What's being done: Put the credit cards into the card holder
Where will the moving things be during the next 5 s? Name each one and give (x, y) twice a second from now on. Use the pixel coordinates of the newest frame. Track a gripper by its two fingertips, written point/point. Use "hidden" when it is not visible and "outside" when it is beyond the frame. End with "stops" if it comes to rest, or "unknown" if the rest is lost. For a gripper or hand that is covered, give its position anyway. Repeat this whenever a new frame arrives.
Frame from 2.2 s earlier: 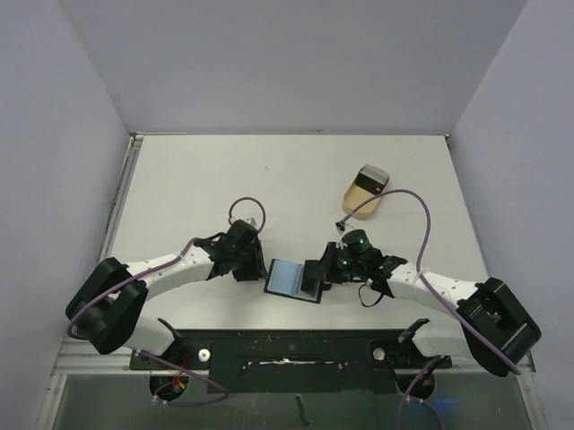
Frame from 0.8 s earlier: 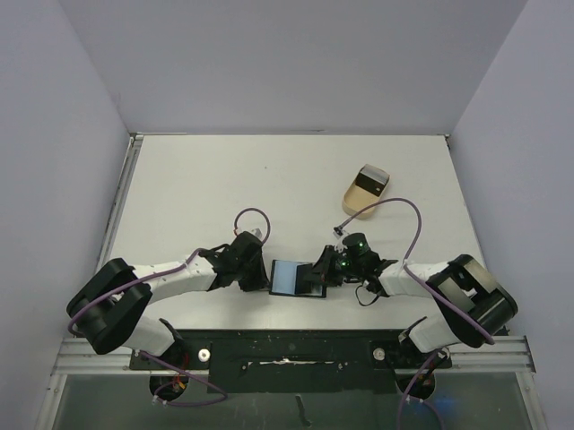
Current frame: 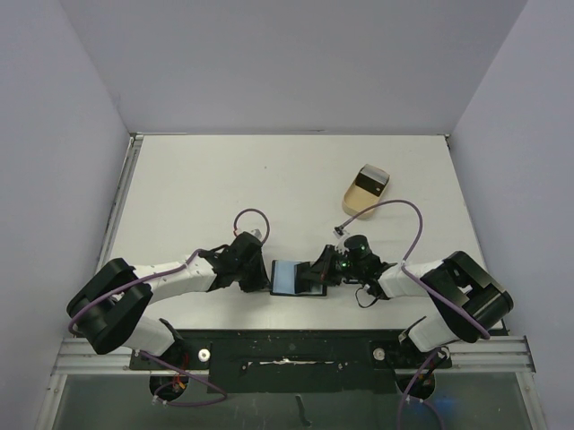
robot's right gripper: (302, 277)/(302, 277) (304, 277)/(304, 277) (306, 276)/(306, 276) (306, 277)/(306, 277) (309, 274)/(309, 274) (305, 274)/(306, 274) (302, 275)/(305, 276) (309, 274)/(317, 276) (299, 276)/(308, 278) stops

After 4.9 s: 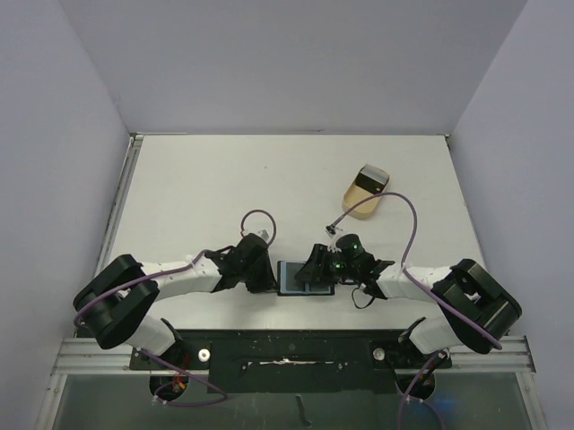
robot's left gripper: (279, 289)/(279, 289) (262, 279)/(278, 276) (253, 260)/(274, 259) (243, 258)/(264, 259) stops
robot's right gripper: (296, 277)/(303, 279) (315, 235)/(325, 236) (360, 188)/(372, 187) (366, 184)/(379, 179) (369, 188)/(382, 182) (370, 187)/(383, 181) (371, 185)/(386, 176) (375, 182)/(385, 175) (379, 178)/(384, 175) (377, 178)/(386, 172) (374, 177)/(388, 167)

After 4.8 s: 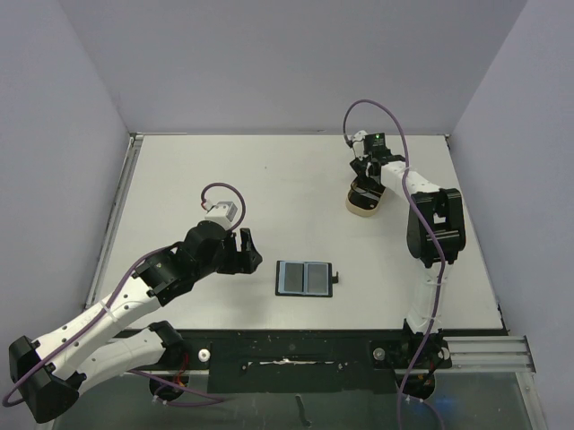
black credit card with chip: hidden hidden hidden hidden hidden hidden hidden (360, 174) (332, 205) (306, 235) (298, 244)
tan oval card tray: (367, 191) (367, 190) (368, 188) (369, 186) (369, 185) (370, 184) stops
robot's left gripper: (239, 256)/(260, 258) (239, 256)/(260, 258) (239, 256)/(260, 258) (239, 256)/(260, 258) (239, 256)/(260, 258) (239, 256)/(260, 258) (240, 257)/(261, 259) (249, 257)/(268, 258) (266, 245)/(281, 243) (280, 237)/(288, 234) (283, 237)/(286, 235)
robot's right gripper: (374, 179)/(388, 170) (373, 179)/(386, 169) (378, 174)/(382, 171) (380, 172)/(382, 171) (380, 172)/(382, 171) (381, 170)/(382, 170) (381, 168)/(381, 168) (373, 167)/(373, 167) (340, 209)/(340, 209) (317, 239)/(317, 239) (307, 248)/(307, 248)

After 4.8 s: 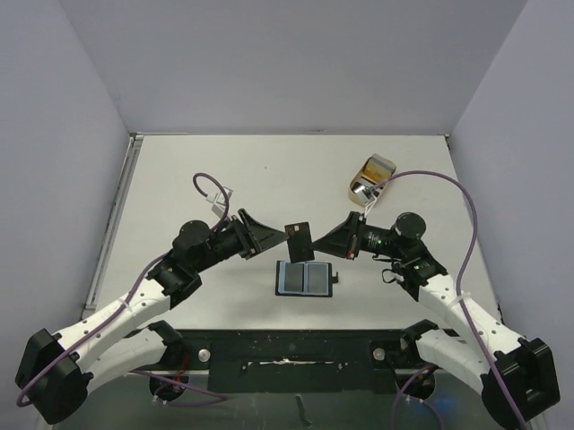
black card holder with blue sleeves: (305, 279) (305, 279) (305, 279) (305, 279) (303, 279) (296, 279) (293, 279) stops
black credit card: (293, 278) (293, 278) (293, 278) (293, 278) (292, 278) (286, 278) (283, 279) stops
black credit card with chip: (300, 242) (296, 249) (292, 259) (288, 269) (287, 275) (287, 277) (287, 282) (288, 284) (289, 283) stops
robot's left gripper: (282, 238)/(287, 235) (284, 239)/(284, 239) (281, 251)/(281, 251) (277, 261)/(277, 261) (281, 262)/(281, 262) (282, 265)/(282, 265) (284, 271)/(284, 271) (284, 272)/(284, 272) (283, 271)/(283, 271) (285, 268)/(285, 268) (286, 267)/(286, 267)
robot's right gripper: (310, 245)/(310, 245) (306, 251)/(307, 251) (314, 255)/(322, 257) (330, 269)/(344, 270) (328, 276)/(336, 276) (321, 278)/(325, 278) stops

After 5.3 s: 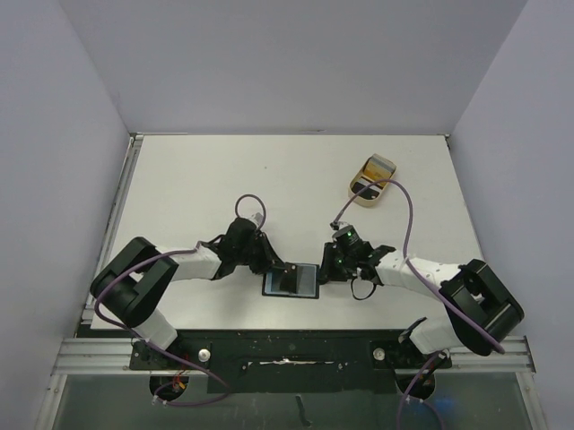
black credit card with chip: (289, 279) (290, 279) (290, 280) (289, 281) (288, 281) (291, 281) (303, 282) stops
robot's left gripper: (286, 267)/(286, 267) (285, 267)/(285, 267) (289, 268)/(289, 268) (284, 268)/(292, 264) (283, 277)/(293, 273) (293, 281)/(302, 277) (298, 281)/(307, 277) (297, 273)/(307, 269) (270, 269)/(285, 264) (271, 277)/(286, 273) (275, 276)/(290, 271)

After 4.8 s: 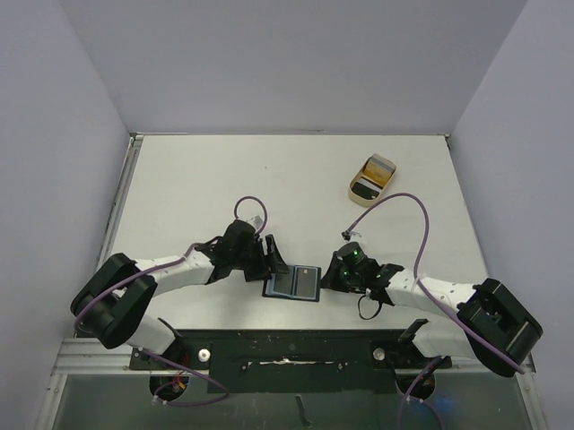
tan oval card tray: (372, 180) (372, 180) (372, 180) (372, 180) (372, 180) (372, 180) (371, 182) (369, 186) (358, 197) (344, 207) (342, 209)
robot's left gripper: (273, 276)/(289, 271) (278, 275)/(291, 270) (281, 275)/(292, 270) (275, 277)/(285, 273) (265, 267)/(276, 264) (273, 267)/(284, 265) (281, 271)/(290, 269) (285, 281)/(294, 280) (288, 283)/(297, 281) (289, 283)/(297, 282) (287, 276)/(296, 275)
robot's right gripper: (322, 282)/(323, 283) (321, 282)/(322, 283) (321, 283)/(322, 283) (320, 278)/(325, 279) (346, 212)/(362, 214) (362, 190)/(375, 188) (359, 193)/(366, 191) (358, 198)/(363, 196) (347, 209)/(353, 208) (325, 216)/(333, 216) (330, 203)/(346, 199)

